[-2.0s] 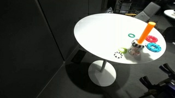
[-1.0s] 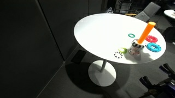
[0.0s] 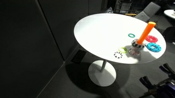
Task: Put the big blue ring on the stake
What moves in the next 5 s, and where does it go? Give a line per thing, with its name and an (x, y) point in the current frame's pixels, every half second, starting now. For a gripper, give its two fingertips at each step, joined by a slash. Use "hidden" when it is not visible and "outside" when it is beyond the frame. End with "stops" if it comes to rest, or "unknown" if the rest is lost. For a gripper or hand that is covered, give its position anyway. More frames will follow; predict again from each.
gripper: outside outside outside/(171, 17) outside/(171, 17) outside/(168, 22) (174, 28)/(163, 30) (165, 35)/(155, 37) (160, 39)/(151, 41) (160, 42)/(151, 45) (159, 45)/(151, 48) (158, 46)/(150, 50)

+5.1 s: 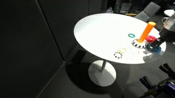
big blue ring: (154, 47) (154, 48) (155, 48) (155, 44) (158, 41) (160, 37) (163, 32) (166, 27) (168, 22) (165, 20) (161, 20)
gripper: (157, 46)/(150, 50) (156, 48)/(150, 51) (153, 49)/(151, 51) (153, 45)/(151, 47) (155, 43)/(152, 44) (158, 39)/(155, 40) (161, 33)/(158, 34) (165, 27)/(162, 28) (168, 22)/(164, 23) (164, 20)/(160, 21) (158, 20)/(155, 22)

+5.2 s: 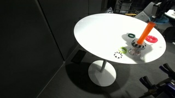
big blue ring: (159, 19) (154, 18) (157, 14) (158, 13) (159, 14) (157, 17) (155, 19) (154, 20) (153, 21) (153, 21) (148, 30)
gripper: (157, 20)/(153, 21) (152, 18)/(148, 19) (155, 15)/(151, 16) (157, 13)/(153, 14) (157, 14)/(153, 15) (154, 18)/(150, 19) (152, 20)/(149, 21) (151, 21)/(147, 22) (151, 21)/(147, 22) (151, 22)/(147, 23) (152, 21)/(146, 23)

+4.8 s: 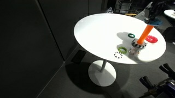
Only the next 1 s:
big blue ring: (153, 22) (141, 42) (141, 42)
gripper: (151, 22)/(147, 23) (155, 20)/(145, 22) (155, 19)/(145, 22)

